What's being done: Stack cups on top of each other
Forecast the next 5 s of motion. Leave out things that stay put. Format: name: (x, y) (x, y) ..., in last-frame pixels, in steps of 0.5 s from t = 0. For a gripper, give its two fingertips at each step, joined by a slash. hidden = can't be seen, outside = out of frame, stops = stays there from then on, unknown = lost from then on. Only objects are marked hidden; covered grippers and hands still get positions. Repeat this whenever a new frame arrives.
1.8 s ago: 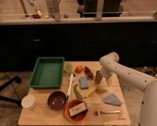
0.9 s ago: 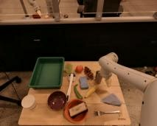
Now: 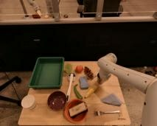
small metal cup: (101, 78) (101, 78) (101, 78) (101, 78) (100, 77) (100, 77) (100, 76) (98, 76) (94, 76) (91, 76) (88, 75)
robot's right gripper: (103, 83)/(101, 80) (102, 81)/(102, 81) (102, 81)/(102, 81) (102, 82)/(102, 81) (102, 82)/(102, 81) (102, 82)/(102, 81) (102, 81)/(102, 81) (101, 79)/(100, 78) (96, 78)/(96, 77) (93, 78)/(92, 78) (90, 78)/(90, 78)

